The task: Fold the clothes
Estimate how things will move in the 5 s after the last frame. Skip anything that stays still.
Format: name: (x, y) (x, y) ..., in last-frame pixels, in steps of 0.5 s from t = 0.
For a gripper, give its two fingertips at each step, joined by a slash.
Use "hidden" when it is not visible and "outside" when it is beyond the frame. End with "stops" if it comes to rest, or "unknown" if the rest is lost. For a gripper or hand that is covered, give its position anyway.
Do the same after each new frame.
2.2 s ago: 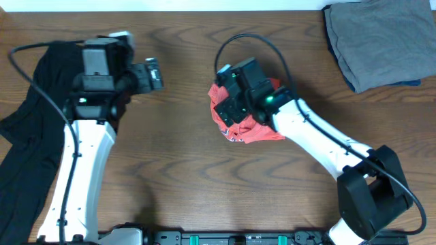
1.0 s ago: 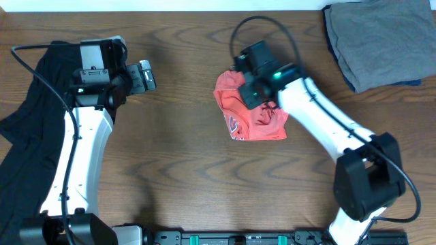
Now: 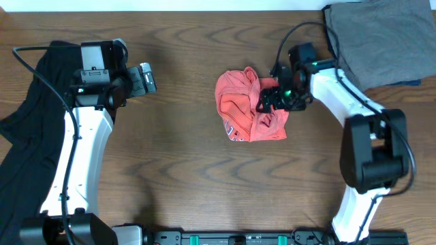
red shirt: (251, 105) (236, 103) (283, 49) (343, 12) (373, 18) (390, 31) (390, 32) (386, 37) (385, 37) (387, 37) (389, 37)
robot's right gripper: (257, 109)/(280, 109) (257, 106)/(258, 107) (293, 41)/(293, 41) outside (394, 6)/(395, 6) (405, 44)/(424, 62) (397, 5)/outside (372, 40)/(405, 41) (404, 1)/outside outside (366, 100)/(426, 93)

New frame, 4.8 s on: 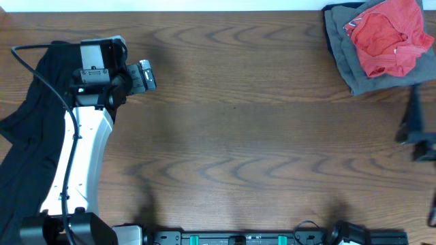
robot's left gripper: (116, 75)/(150, 70) (116, 75)/(150, 70) (116, 75)/(150, 70) (116, 75)/(150, 70) (116, 76)/(149, 70) (109, 100)/(145, 96) (116, 133)/(151, 132) (115, 137)/(151, 136) stops
robot's right gripper: (411, 84)/outside (328, 130)/(371, 125) (312, 140)/(349, 135) stops

